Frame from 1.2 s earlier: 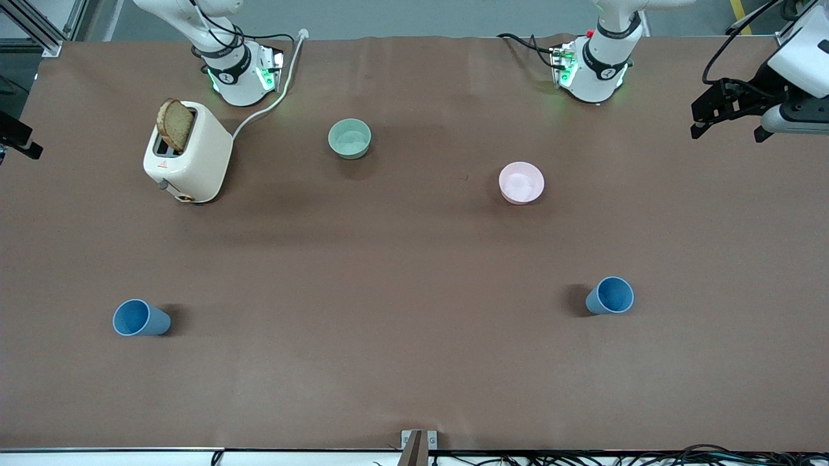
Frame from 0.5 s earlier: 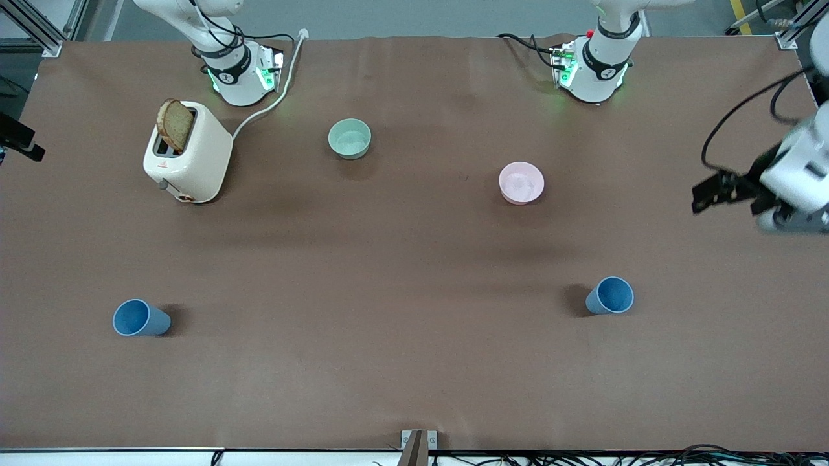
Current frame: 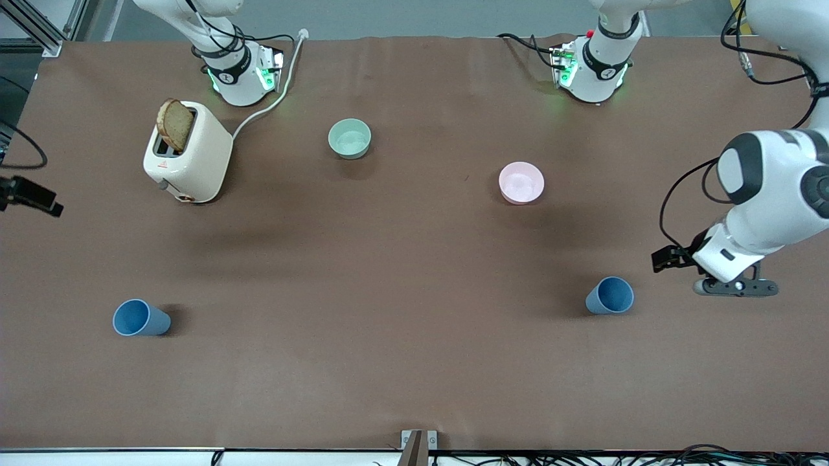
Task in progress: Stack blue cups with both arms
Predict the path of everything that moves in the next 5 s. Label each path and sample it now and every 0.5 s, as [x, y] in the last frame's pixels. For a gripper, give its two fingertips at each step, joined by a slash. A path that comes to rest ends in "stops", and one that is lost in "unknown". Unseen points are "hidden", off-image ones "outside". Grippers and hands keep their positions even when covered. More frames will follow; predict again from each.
blue cup: [609, 296] [606, 296] [604, 295] [570, 284] [504, 262] [457, 247] [423, 236] stops
blue cup: [140, 318] [140, 318] [140, 318] [140, 318] [142, 312] [147, 298] [179, 277] [285, 241] [380, 228] [427, 227] [428, 220]
robot's left gripper: [655, 270]/[696, 271] [612, 290]/[645, 292] [617, 295]/[627, 295] [601, 293]/[603, 293] [479, 241]/[480, 240] [435, 229]/[436, 229] [431, 250]/[452, 243] [551, 246]/[594, 227] [680, 192]/[737, 179] [715, 155]/[774, 150] [708, 145]/[767, 141]
robot's right gripper: [6, 206]/[57, 212] [47, 273]/[91, 275] [91, 299]/[127, 295] [100, 315]/[127, 310] [118, 321]/[124, 320] [118, 314]/[120, 313] [146, 268]/[148, 269] [256, 236]/[259, 237] [369, 224]/[371, 224] [405, 226]/[407, 227] [409, 214]/[411, 214]

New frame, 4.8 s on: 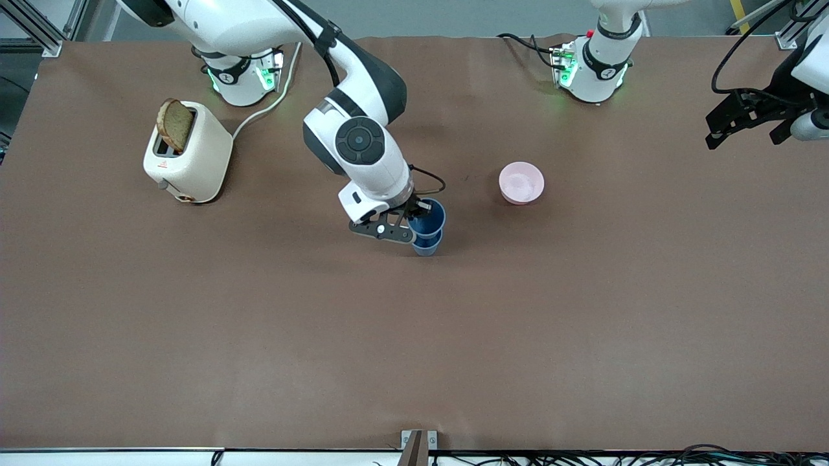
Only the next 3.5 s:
robot's left gripper: [711, 145]/[770, 140] [693, 142]/[751, 140] [693, 142]/[750, 140] [690, 138]/[747, 139] [689, 139]/[745, 140] [690, 139]/[747, 140] [692, 139]/[750, 139] [699, 138]/[757, 138]
robot's right gripper: [408, 216]/[410, 216] [411, 217]/[413, 218] [404, 224]/[409, 225] [372, 230]/[407, 236] [192, 229]/[240, 238] [58, 199]/[112, 209] outside/[38, 165] outside/[33, 144]

